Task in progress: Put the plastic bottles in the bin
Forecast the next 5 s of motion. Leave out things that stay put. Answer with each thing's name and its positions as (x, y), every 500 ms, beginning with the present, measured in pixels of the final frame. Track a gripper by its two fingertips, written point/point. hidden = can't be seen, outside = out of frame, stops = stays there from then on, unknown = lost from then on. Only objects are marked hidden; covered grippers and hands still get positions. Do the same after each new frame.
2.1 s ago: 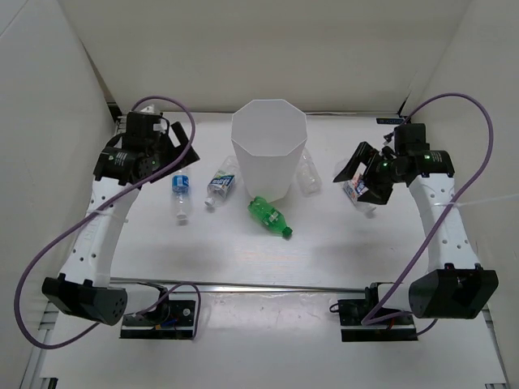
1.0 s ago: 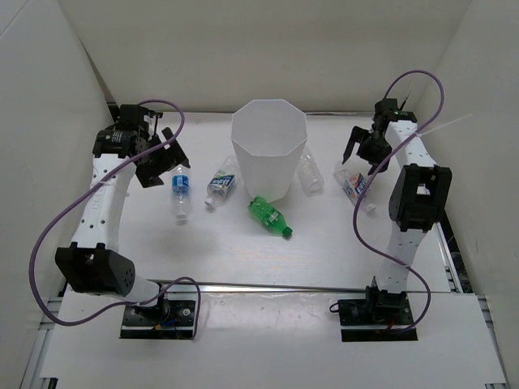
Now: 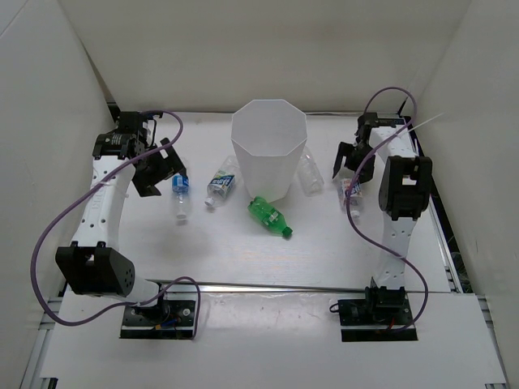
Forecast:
clear bottle with orange and blue label: (350, 193) (356, 180) (367, 111) (322, 77) hidden hidden hidden hidden hidden hidden hidden
clear unlabelled bottle: (308, 171) (308, 171) (308, 171) (308, 171) (308, 171) (308, 171) (308, 171) (309, 171) (313, 171) (315, 169) (312, 155)
robot's left gripper: (161, 193)/(185, 177) (161, 194)/(186, 178) (166, 195)/(190, 179) (167, 197)/(191, 181) (163, 200)/(187, 184) (158, 208)/(183, 192) (161, 212)/(186, 196) (166, 219)/(190, 202) (167, 219)/(190, 202) (165, 226)/(188, 207) (165, 214)/(188, 196)
robot's right gripper: (334, 178)/(355, 185) (346, 178)/(362, 183) (372, 96)/(385, 108) (319, 54)/(325, 63) (264, 87)/(281, 88) (307, 77)/(333, 82) (329, 135)/(349, 148) (302, 152)/(322, 160) (302, 158)/(324, 165) (305, 164)/(318, 168) (336, 135)/(350, 142)

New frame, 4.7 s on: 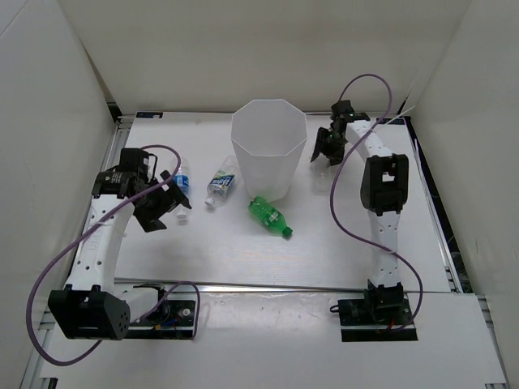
clear unlabelled bottle: (322, 168) (303, 143) (284, 118) (268, 115) (261, 156) stops
clear bottle with blue label: (181, 190) (181, 190) (181, 190) (181, 190) (181, 190) (181, 190) (181, 190) (184, 186) (167, 102) (223, 87) (262, 112)
robot's left gripper: (166, 226)/(189, 207) (161, 196)/(185, 179) (176, 188)/(199, 173) (167, 190)/(192, 177) (152, 189)/(177, 172) (163, 182)/(184, 167) (168, 189)/(188, 176) (176, 189)/(188, 181) (154, 93)/(164, 80) (220, 58)/(229, 48) (256, 94)/(280, 89)
robot's right gripper: (314, 161)/(327, 166) (346, 84)/(358, 92) (271, 94)/(281, 94) (256, 102)/(275, 99) (284, 77)/(308, 76) (310, 114)/(333, 119) (309, 120)/(332, 125) (310, 126)/(333, 131) (306, 129)/(328, 134) (313, 139)/(335, 143) (319, 144)/(341, 145)

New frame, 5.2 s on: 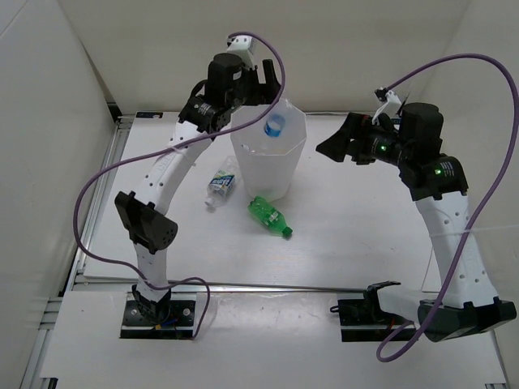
clear bottle with blue label: (274, 126) (286, 142) (286, 143) (291, 142) (301, 139) stops
clear bottle with blue, green and white label: (221, 182) (221, 182) (221, 182) (225, 181) (226, 177) (220, 173) (204, 150) (215, 33) (295, 90) (288, 125) (280, 134)
white octagonal bin: (268, 150) (268, 150) (268, 150) (274, 150) (285, 149) stops
robot's left gripper: (252, 87)/(280, 87) (144, 114)/(174, 101) (179, 183)/(204, 177) (206, 180)/(228, 182) (213, 181)/(235, 187) (210, 181)/(227, 184) (191, 166)/(210, 168) (204, 39)/(227, 41) (282, 108)/(298, 113) (281, 108)/(302, 117) (166, 124)/(197, 118)
robot's right gripper: (318, 146)/(340, 147) (311, 150)/(332, 152) (309, 150)/(328, 152) (309, 156)/(328, 160) (308, 158)/(327, 161) (308, 158)/(327, 161) (307, 158)/(324, 162) (313, 158)/(331, 161) (339, 143)/(359, 144) (341, 149)/(363, 152) (322, 200)/(343, 202)

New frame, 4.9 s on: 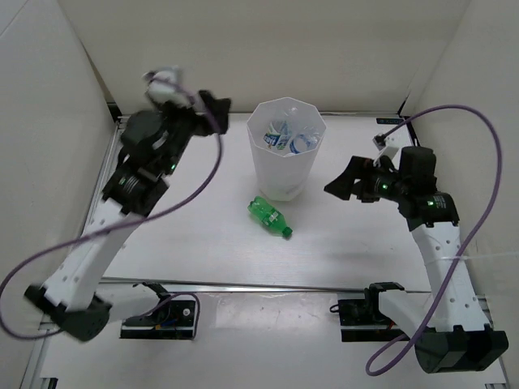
green plastic bottle: (269, 216) (269, 216) (269, 216) (269, 216) (270, 218) (266, 218) (237, 166) (250, 115) (271, 111) (270, 127) (270, 138)
robot's left gripper: (195, 97)/(229, 99) (141, 183)/(167, 168) (127, 210)/(154, 192) (116, 217)/(144, 199) (116, 218)/(144, 200) (112, 224)/(140, 206) (113, 230)/(138, 211) (128, 215)/(154, 199) (127, 218)/(152, 201) (126, 221)/(151, 203) (130, 212)/(157, 195)
robot's right gripper: (326, 187)/(346, 188) (294, 238)/(314, 233) (270, 251)/(289, 233) (262, 229)/(281, 210) (259, 224)/(277, 207) (258, 227)/(271, 216) (219, 204)/(232, 189) (265, 83)/(287, 73) (260, 111)/(281, 102) (265, 110)/(293, 102) (331, 143)/(363, 149)

